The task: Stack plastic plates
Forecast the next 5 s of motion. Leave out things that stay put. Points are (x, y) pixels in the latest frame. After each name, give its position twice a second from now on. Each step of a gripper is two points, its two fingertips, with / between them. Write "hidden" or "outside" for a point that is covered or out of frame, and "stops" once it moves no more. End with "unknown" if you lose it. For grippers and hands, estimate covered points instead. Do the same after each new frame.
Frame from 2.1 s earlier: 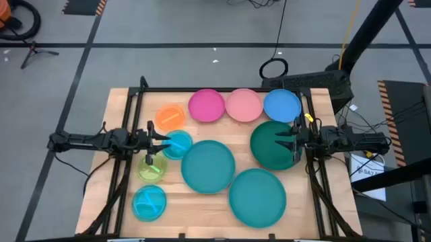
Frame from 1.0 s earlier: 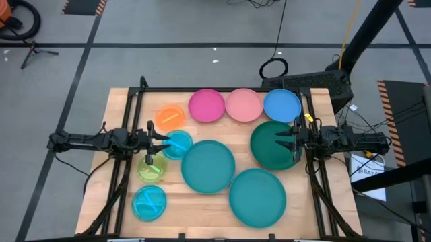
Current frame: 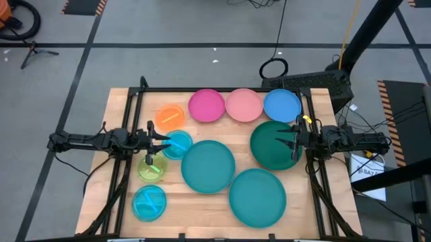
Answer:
robot's left gripper: (171, 140)/(171, 146) (171, 140)/(171, 146) (171, 140)/(171, 146) (170, 134)/(171, 140) (168, 127)/(169, 132) (165, 122)/(166, 126) (167, 122)/(167, 126) (182, 126)/(183, 131) (198, 136)/(200, 142) stops
robot's right gripper: (276, 138)/(276, 132) (276, 135)/(277, 129) (282, 126)/(283, 121) (280, 125)/(280, 120) (275, 124)/(276, 118) (275, 123)/(275, 118) (271, 123)/(272, 117) (272, 118)/(274, 112) stops

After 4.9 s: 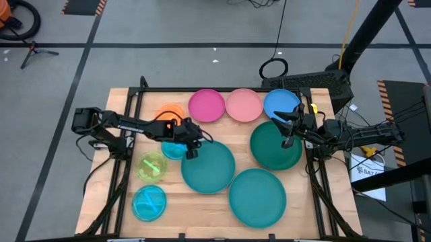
robot's left gripper: (200, 137)/(201, 143) (200, 134)/(202, 139) (200, 137)/(202, 142) (200, 136)/(201, 140) (201, 136)/(202, 138) (199, 130)/(203, 140) (201, 132)/(203, 143) (201, 136)/(203, 147) (202, 141)/(204, 152) (202, 143)/(203, 149) (204, 144)/(204, 145)

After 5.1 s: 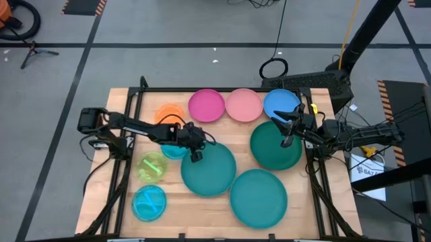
teal plastic plate: (209, 169) (210, 161) (220, 157) (225, 151) (230, 145) (234, 139) (243, 138) (256, 141) (262, 139) (262, 139) (248, 144)
robot's left gripper: (204, 143)/(204, 143) (204, 136)/(204, 136) (210, 130)/(211, 131) (213, 121)/(213, 122) (213, 119)/(213, 120) (216, 118)/(217, 118) (226, 117)/(227, 118) (241, 118)/(242, 118) (244, 116)/(245, 117) stops
robot's right gripper: (271, 118)/(273, 112) (271, 118)/(273, 112) (271, 117)/(273, 112) (271, 124)/(272, 118) (265, 144)/(265, 137) (260, 153)/(260, 145) (265, 158)/(265, 150) stops

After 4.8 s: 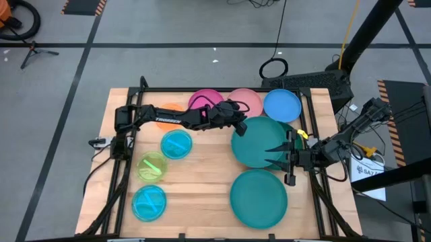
teal plastic plate: (260, 142) (229, 147) (223, 147) stops
robot's left gripper: (244, 115)/(246, 117) (238, 122)/(239, 125) (207, 129)/(209, 133) (199, 130)/(201, 134) (201, 130)/(203, 133) (202, 131)/(202, 132) (200, 129)/(203, 133) (199, 128)/(204, 135) stops

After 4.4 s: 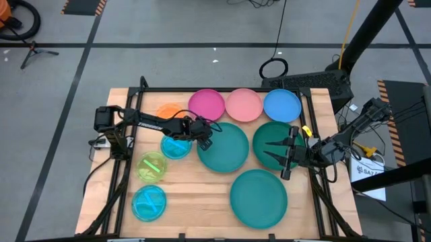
teal plastic plate: (223, 147) (222, 147) (221, 148) (220, 148) (220, 148) (220, 144) (228, 135) (241, 131) (246, 128) (248, 128) (262, 137)
robot's left gripper: (200, 129)/(205, 136) (200, 130)/(205, 136) (200, 132)/(204, 137) (202, 132)/(203, 134) (204, 131)/(204, 131) (203, 122)/(203, 122) (209, 116)/(209, 116) (221, 113)/(221, 113) (224, 111)/(225, 112) (226, 112)/(226, 113) (242, 119)/(242, 119)

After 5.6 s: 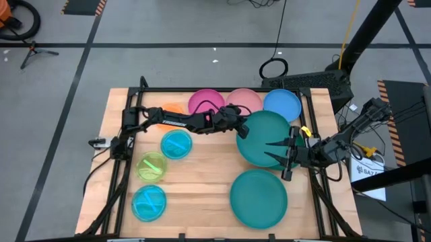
teal plastic plate: (266, 138) (267, 141) (267, 141) (267, 141) (266, 144) (268, 141) (274, 144) (278, 146) stops
robot's left gripper: (246, 119)/(246, 119) (247, 122)/(247, 122) (247, 121)/(247, 122) (247, 122)/(248, 124) (248, 122)/(250, 123) (248, 120)/(249, 121) (247, 120)/(250, 122) (248, 122)/(251, 126) (230, 115)/(233, 120) (208, 122)/(209, 127) (182, 119)/(185, 125)
robot's right gripper: (265, 151)/(267, 144) (265, 151)/(267, 144) (265, 151)/(267, 144) (265, 151)/(267, 144) (265, 151)/(267, 144) (265, 151)/(267, 144) (265, 151)/(267, 144) (265, 152)/(266, 144) (265, 147)/(267, 140) (264, 141)/(266, 134) (246, 142)/(249, 136)

